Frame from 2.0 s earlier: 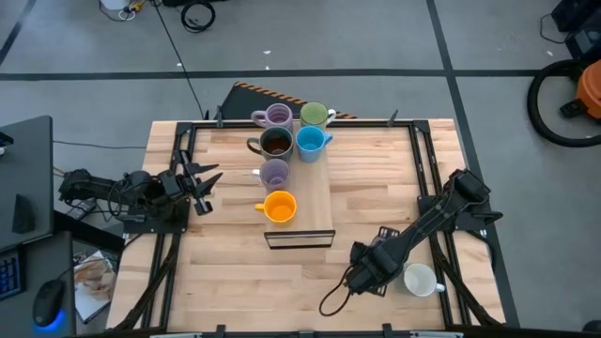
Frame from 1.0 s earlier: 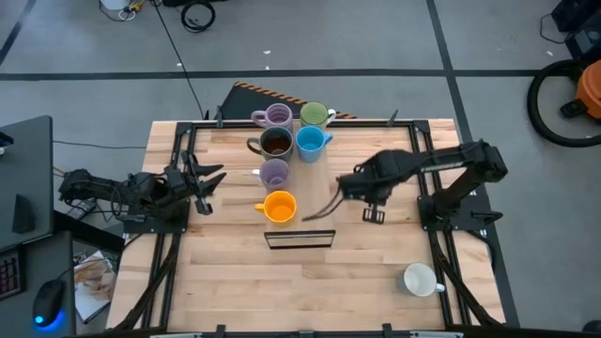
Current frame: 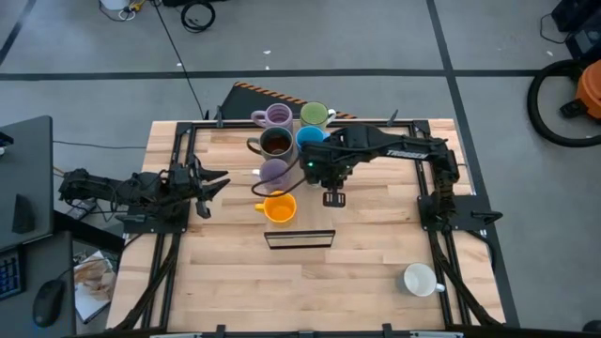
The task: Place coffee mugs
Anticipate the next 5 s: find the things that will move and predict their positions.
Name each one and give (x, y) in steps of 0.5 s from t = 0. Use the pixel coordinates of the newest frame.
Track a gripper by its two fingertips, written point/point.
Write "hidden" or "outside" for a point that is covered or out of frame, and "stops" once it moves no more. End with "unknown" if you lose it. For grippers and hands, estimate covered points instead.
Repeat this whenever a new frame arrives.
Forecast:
robot's right gripper: (325, 184)/(325, 182) (321, 182)/(321, 180) (313, 183)/(313, 178) (305, 182)/(305, 175) (303, 183)/(303, 175) (311, 186)/(311, 172) (336, 222)/(336, 207) (371, 266)/(376, 251) (402, 293)/(410, 280) (418, 305)/(426, 292) (419, 299)/(426, 287)

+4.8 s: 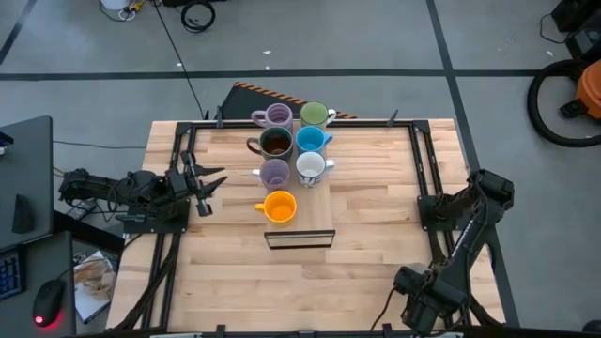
large plain white mug: hidden hidden hidden hidden hidden (347, 198) (329, 204) (320, 206) (318, 204) (320, 200) (320, 199)
robot's right gripper: (421, 304)/(429, 291) (418, 295)/(421, 288) (392, 276)/(393, 273) (380, 246)/(380, 243) (359, 221)/(359, 219) (351, 210)/(352, 207) (336, 217)/(336, 214) (330, 218)/(330, 215) (328, 220)/(328, 217) (328, 220)/(326, 213) (322, 220)/(320, 208)

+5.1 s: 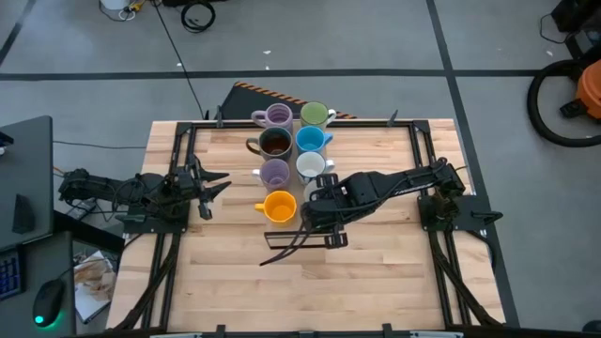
robot's left gripper: (230, 174)/(231, 181) (229, 174)/(231, 181) (230, 175)/(231, 181) (231, 184)/(232, 190) (231, 181)/(232, 188) (228, 187)/(228, 194) (230, 183)/(230, 190) (230, 179)/(231, 186) (219, 183)/(219, 190) (222, 204)/(220, 211) (230, 211)/(228, 217)
robot's right gripper: (321, 221)/(319, 207) (309, 222)/(307, 206) (304, 216)/(302, 200) (320, 200)/(320, 183) (337, 192)/(339, 176) (357, 184)/(359, 169) (365, 179)/(367, 166) (372, 178)/(375, 166) (383, 164)/(386, 154) stops

